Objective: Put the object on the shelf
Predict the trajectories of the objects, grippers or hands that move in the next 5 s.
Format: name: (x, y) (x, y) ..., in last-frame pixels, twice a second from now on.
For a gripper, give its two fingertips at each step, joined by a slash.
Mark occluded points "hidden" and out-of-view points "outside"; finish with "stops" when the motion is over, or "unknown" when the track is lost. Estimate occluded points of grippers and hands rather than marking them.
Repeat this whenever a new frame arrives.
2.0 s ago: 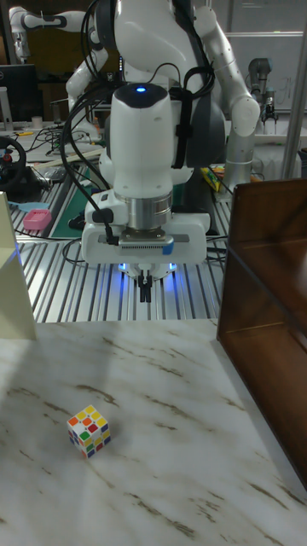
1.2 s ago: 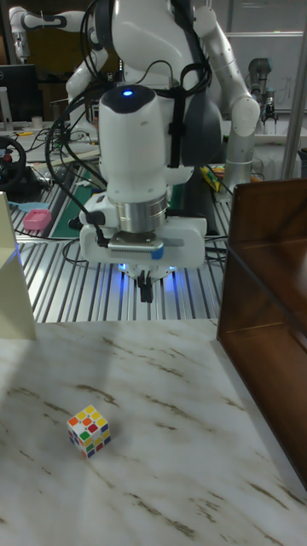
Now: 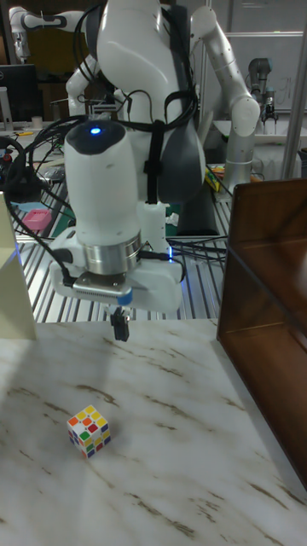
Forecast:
robot gripper: (119, 339)/(125, 340) (115, 343)/(121, 345) (112, 347)/(118, 350) (109, 352)/(115, 355) (106, 358)/(112, 361) (103, 364)/(109, 367) (104, 383)/(109, 386) (103, 394)/(111, 398) (97, 392)/(117, 403) (92, 390)/(123, 409) (85, 391)/(125, 416)

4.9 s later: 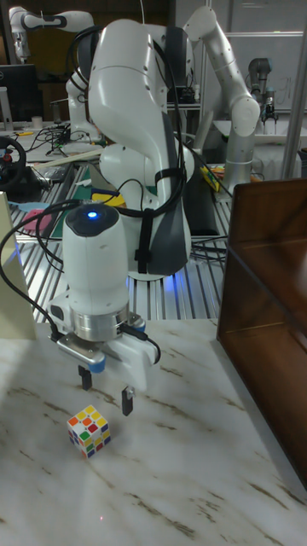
Rubik's cube: (89, 431) (89, 431) (89, 431) (89, 431) (90, 432) (90, 432) (91, 433) (92, 434) (93, 434) (93, 429) (93, 414)
robot gripper: (87, 388)/(128, 413) (77, 400)/(117, 425) (74, 407)/(113, 432) (74, 411)/(113, 436) (75, 414)/(112, 439) (76, 416)/(110, 439) (77, 418)/(109, 439) (79, 420)/(107, 439) (80, 422)/(106, 439) (80, 417)/(105, 434) (78, 402)/(105, 419)

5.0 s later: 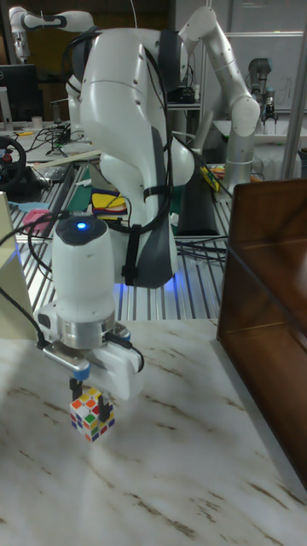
Rubik's cube: (93, 414) (93, 390) (93, 373) (93, 366) (93, 359) (92, 360) (90, 358) (85, 341) (67, 315) (45, 289) (30, 275)
robot gripper: (78, 402)/(105, 419) (78, 377)/(106, 395) (77, 360)/(107, 377) (77, 353)/(107, 370) (76, 346)/(107, 364) (76, 346)/(106, 364) (74, 344)/(104, 361) (67, 327)/(99, 344) (49, 299)/(82, 317) (26, 272)/(60, 290) (11, 258)/(45, 275)

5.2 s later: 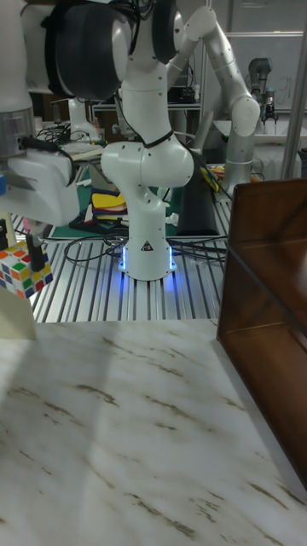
Rubik's cube: (24, 270) (17, 266) (8, 261) (1, 257) hidden hidden hidden hidden hidden hidden hidden
robot gripper: (4, 252)/(38, 270) (3, 248)/(31, 265) (1, 243)/(21, 260) (0, 239)/(14, 256) outside outside outside outside outside outside outside

